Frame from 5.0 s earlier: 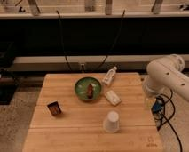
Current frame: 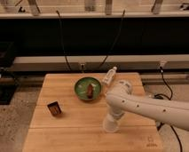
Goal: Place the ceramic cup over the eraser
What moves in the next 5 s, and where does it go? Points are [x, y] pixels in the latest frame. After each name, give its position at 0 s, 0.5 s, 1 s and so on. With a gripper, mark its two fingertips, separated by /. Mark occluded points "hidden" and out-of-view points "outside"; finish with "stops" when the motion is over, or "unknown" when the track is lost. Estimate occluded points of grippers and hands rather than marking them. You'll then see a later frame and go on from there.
white ceramic cup: [111, 122] [108, 121] [106, 119] [103, 117] [100, 116] [97, 114] [94, 113] [91, 111] [88, 109] [85, 108] [82, 106]
robot's right gripper: [115, 123]/[110, 117] [113, 121]/[110, 118] [112, 122]/[108, 118] [108, 120]/[106, 118] [105, 119]/[104, 118] [101, 116]/[100, 115] [98, 113]/[97, 112] [98, 112]/[93, 108] [92, 107]/[91, 106] [88, 104]/[86, 104] [82, 102]/[81, 101]

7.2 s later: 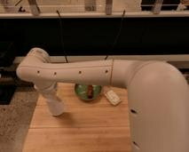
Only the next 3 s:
white ceramic cup: [55, 106] [55, 104] [53, 103] [51, 105] [53, 108] [55, 111] [55, 112]
robot's right gripper: [55, 100]/[54, 100] [55, 98]/[54, 98] [52, 98]/[51, 98] [50, 100]/[48, 100] [52, 104]/[50, 103] [58, 107]/[48, 106] [64, 109]/[43, 107]

